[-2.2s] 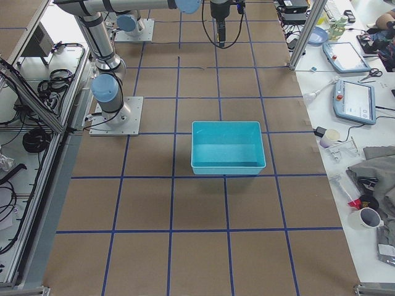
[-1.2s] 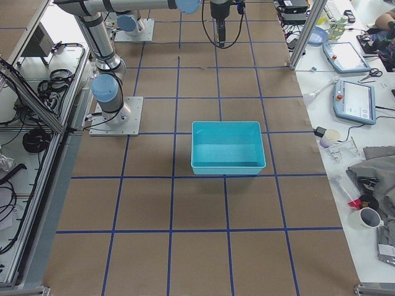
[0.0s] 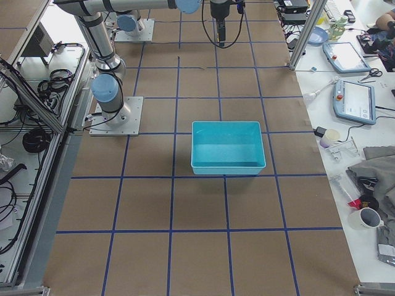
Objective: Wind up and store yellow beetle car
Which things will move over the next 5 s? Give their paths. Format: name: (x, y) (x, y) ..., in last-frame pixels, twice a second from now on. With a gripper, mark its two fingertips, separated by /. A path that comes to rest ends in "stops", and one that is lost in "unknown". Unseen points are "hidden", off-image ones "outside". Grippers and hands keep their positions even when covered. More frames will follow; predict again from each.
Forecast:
robot's left gripper: outside outside outside outside outside/(211, 5) (225, 17)/(213, 19) (226, 26)/(213, 26) (226, 30)/(213, 30) (224, 31)/(212, 30) stops

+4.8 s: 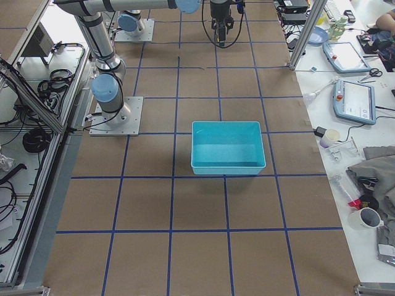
yellow beetle toy car: hidden hidden hidden hidden hidden hidden hidden hidden hidden (220, 55) (221, 79)
robot's left gripper: (223, 32)/(213, 32) (222, 33)/(213, 33) (221, 33)/(215, 33) (221, 31)/(215, 31) (220, 28)/(214, 28) (219, 23)/(214, 23) (218, 20)/(213, 20) (219, 18)/(212, 18) (222, 16)/(211, 16) (224, 14)/(212, 15) (224, 7)/(212, 10)

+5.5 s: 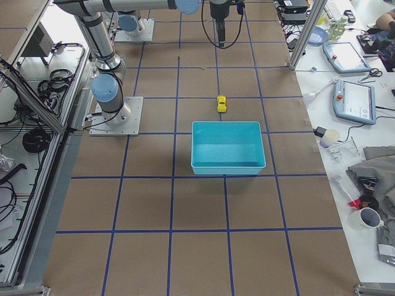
yellow beetle toy car: (222, 104) (222, 105) (222, 105) (222, 105) (222, 105) (222, 105) (222, 105) (224, 102) (231, 105) (238, 113) (233, 129)
robot's right gripper: (219, 34)/(221, 47) (217, 37)/(223, 49) (208, 56)/(221, 66) (208, 83)/(224, 88) (215, 96)/(231, 97) (215, 99)/(230, 100) (213, 102)/(227, 102) (217, 102)/(224, 102) (226, 97)/(234, 97) (233, 116)/(242, 116) (228, 142)/(237, 141)

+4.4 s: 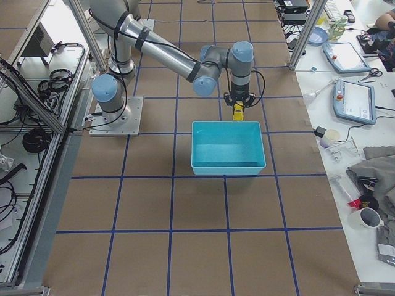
yellow beetle toy car: (238, 111) (234, 127) (230, 142) (226, 152) (223, 155) stops
robot's right gripper: (233, 112)/(242, 112) (229, 139)/(238, 138) (221, 148)/(230, 147) (218, 153)/(226, 152) (216, 150)/(233, 148) (220, 125)/(240, 125) (222, 83)/(244, 85) (214, 49)/(233, 56) (212, 34)/(224, 44) (213, 30)/(219, 43) (214, 31)/(218, 44)

